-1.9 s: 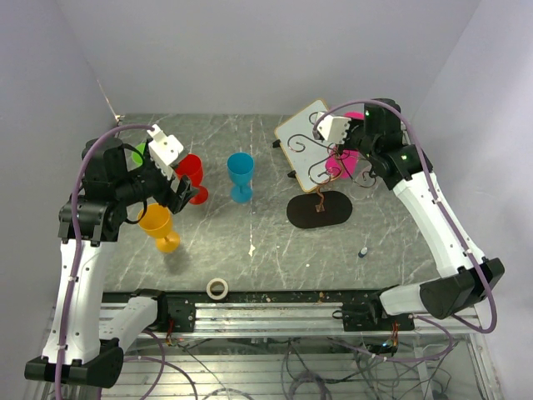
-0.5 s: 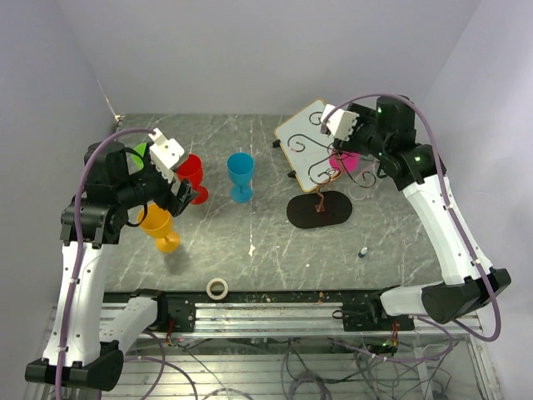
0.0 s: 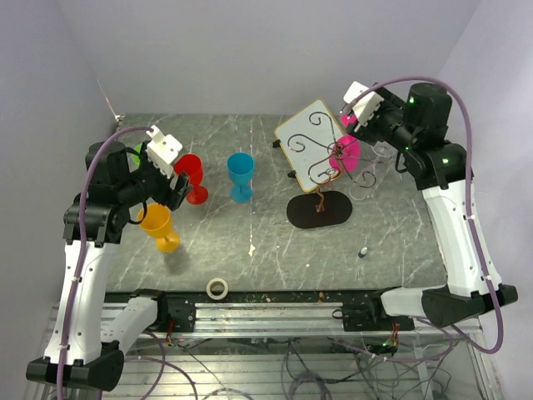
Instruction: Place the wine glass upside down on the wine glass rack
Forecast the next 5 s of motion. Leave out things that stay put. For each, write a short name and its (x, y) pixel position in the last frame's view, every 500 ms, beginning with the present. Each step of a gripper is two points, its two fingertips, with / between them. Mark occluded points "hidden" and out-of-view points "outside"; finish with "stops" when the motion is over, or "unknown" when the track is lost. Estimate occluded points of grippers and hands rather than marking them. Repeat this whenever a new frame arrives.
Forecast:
blue wine glass: (241, 174) (241, 174) (241, 174) (241, 174) (241, 174) (241, 173) (231, 148) (223, 125) (231, 114) (232, 118) (234, 121)
robot's left gripper: (172, 167)/(193, 186) (182, 150)/(202, 166) (222, 145)/(237, 159) (232, 152)/(243, 162) (237, 158)/(241, 161) (239, 159)/(239, 159) (226, 133)/(226, 133) (212, 108)/(212, 108) (217, 97)/(217, 97) (220, 99)/(220, 99) (220, 101)/(220, 101)
robot's right gripper: (357, 120)/(372, 99) (369, 109)/(390, 89) (371, 110)/(393, 90) (372, 111)/(395, 91) (371, 112)/(393, 92) (370, 113)/(392, 93) (360, 114)/(382, 93) (316, 115)/(329, 98) (276, 120)/(283, 109) (262, 120)/(266, 115) (261, 115)/(261, 115)

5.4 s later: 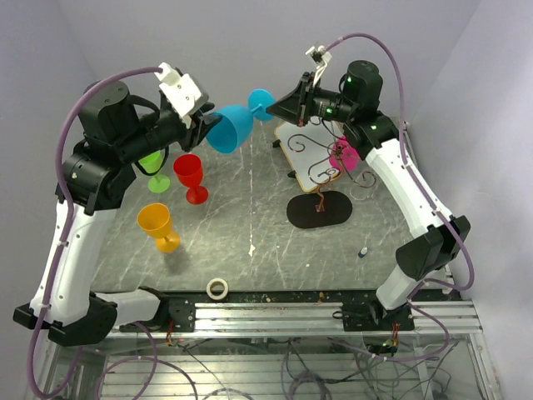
blue wine glass: (236, 124) (264, 109) (278, 109) (280, 126) (285, 143) (294, 149) (301, 150) (307, 146) (308, 141) (304, 140) (298, 143)
robot's left gripper: (216, 106)/(224, 118) (185, 113)/(206, 142) (175, 130)/(199, 161) (175, 133)/(198, 163) (179, 132)/(201, 162) (181, 132)/(202, 162) stops
robot's right gripper: (267, 109)/(268, 108) (301, 91)/(302, 90) (322, 83)/(323, 82) (306, 105)/(307, 103) (310, 114)/(311, 113) (317, 120)/(317, 119) (324, 122)/(325, 120) (331, 118)/(331, 117) (333, 112)/(333, 111) (323, 110)/(324, 109) (316, 115)/(316, 114)

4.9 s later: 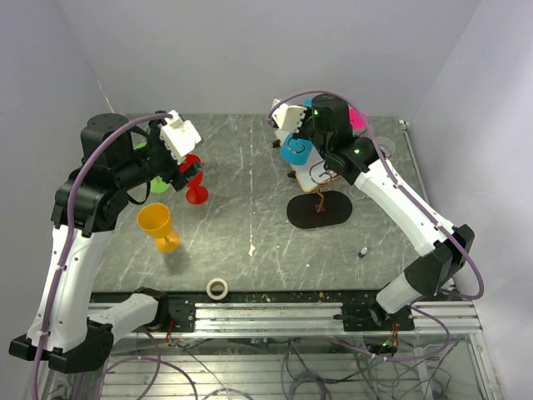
blue wine glass: (299, 141) (298, 145) (298, 147) (303, 150) (308, 150) (311, 148) stops
robot's left gripper: (184, 133)/(204, 163) (184, 133)/(204, 163) (183, 133)/(203, 164) (183, 133)/(203, 163) (183, 133)/(203, 163) (180, 136)/(201, 165) (161, 132)/(188, 154) (138, 145)/(172, 156) (114, 149)/(147, 154) (117, 152)/(143, 153) (132, 152)/(142, 153)
robot's right gripper: (317, 113)/(318, 111) (314, 118)/(315, 116) (313, 120)/(314, 118) (315, 125)/(316, 121) (316, 131)/(318, 123) (318, 136)/(323, 119) (318, 139)/(326, 115) (337, 119)/(353, 94) (345, 115)/(364, 91) (344, 121)/(361, 97) (342, 124)/(359, 101)

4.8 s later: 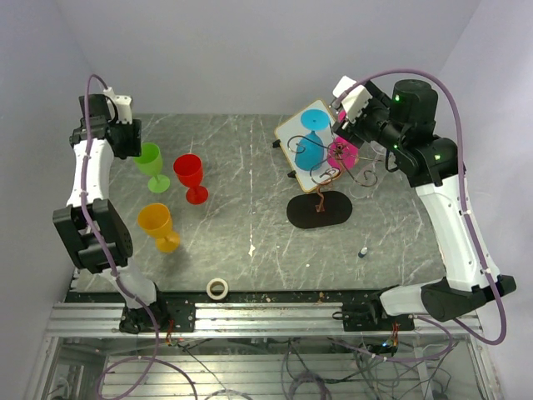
green wine glass: (151, 165) (150, 164) (142, 152) (140, 120) (178, 96) (222, 107) (226, 108) (228, 110) (229, 114) (231, 116) (245, 114)
robot's left gripper: (124, 150)/(143, 151) (138, 154)/(141, 155) (129, 144)/(129, 144) (109, 106)/(109, 106) (154, 88)/(154, 88) (199, 97)/(199, 97) (203, 97)/(203, 97) (205, 98)/(205, 98) (208, 101)/(208, 101) (209, 105)/(210, 106) (205, 106)/(214, 113)
robot's right gripper: (343, 123)/(360, 99) (342, 124)/(359, 101) (344, 124)/(361, 101) (354, 110)/(378, 89) (317, 112)/(337, 89) (280, 120)/(289, 105) (269, 123)/(275, 113) (266, 120)/(270, 115) (265, 117)/(267, 115) (265, 113)/(266, 112) (280, 104)/(280, 103)

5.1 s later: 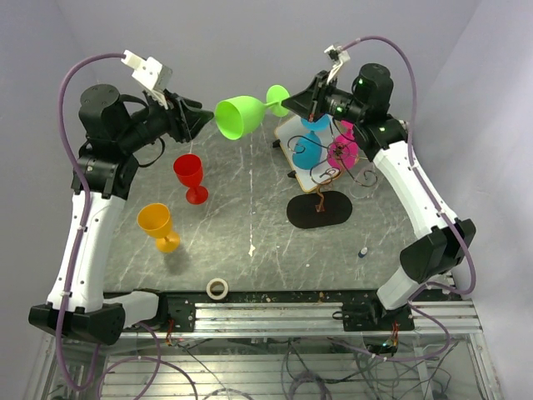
green wine glass: (247, 113) (258, 127) (261, 165) (275, 180) (289, 181) (299, 175) (300, 168) (295, 168) (288, 170) (283, 172) (282, 173)
robot's left gripper: (203, 105)/(215, 114) (187, 101)/(210, 115) (172, 98)/(202, 111) (169, 98)/(199, 111) (170, 99)/(200, 112) (173, 102)/(202, 114) stops
robot's right gripper: (283, 102)/(284, 102) (294, 100)/(295, 99) (288, 121)/(289, 120) (286, 144)/(286, 142) (302, 140)/(302, 139) (313, 138)/(314, 136) (315, 131)/(315, 130) (309, 131)/(309, 129) (302, 135)/(302, 133) (295, 136)/(296, 134) (294, 137)/(294, 136)

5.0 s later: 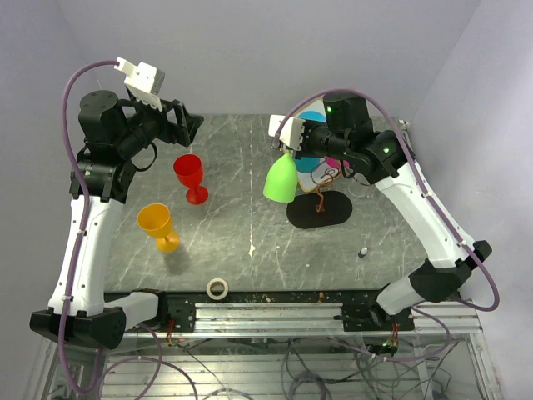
green wine glass: (281, 173) (283, 175) (289, 177) (291, 177) (292, 178) (300, 171) (298, 170) stops
robot's left gripper: (175, 104)/(203, 117) (176, 105)/(204, 118) (176, 105)/(204, 118) (176, 106)/(204, 120) (175, 106)/(202, 120) (175, 108)/(202, 122) (176, 112)/(203, 127) (163, 125)/(191, 136) (169, 157)/(191, 163) (177, 164)/(187, 167) (181, 167)/(181, 167)
robot's right gripper: (294, 137)/(294, 135) (294, 140)/(295, 138) (302, 140)/(302, 138) (309, 143)/(309, 140) (309, 152)/(309, 147) (309, 158)/(310, 148) (320, 159)/(322, 139) (332, 156)/(336, 134) stops

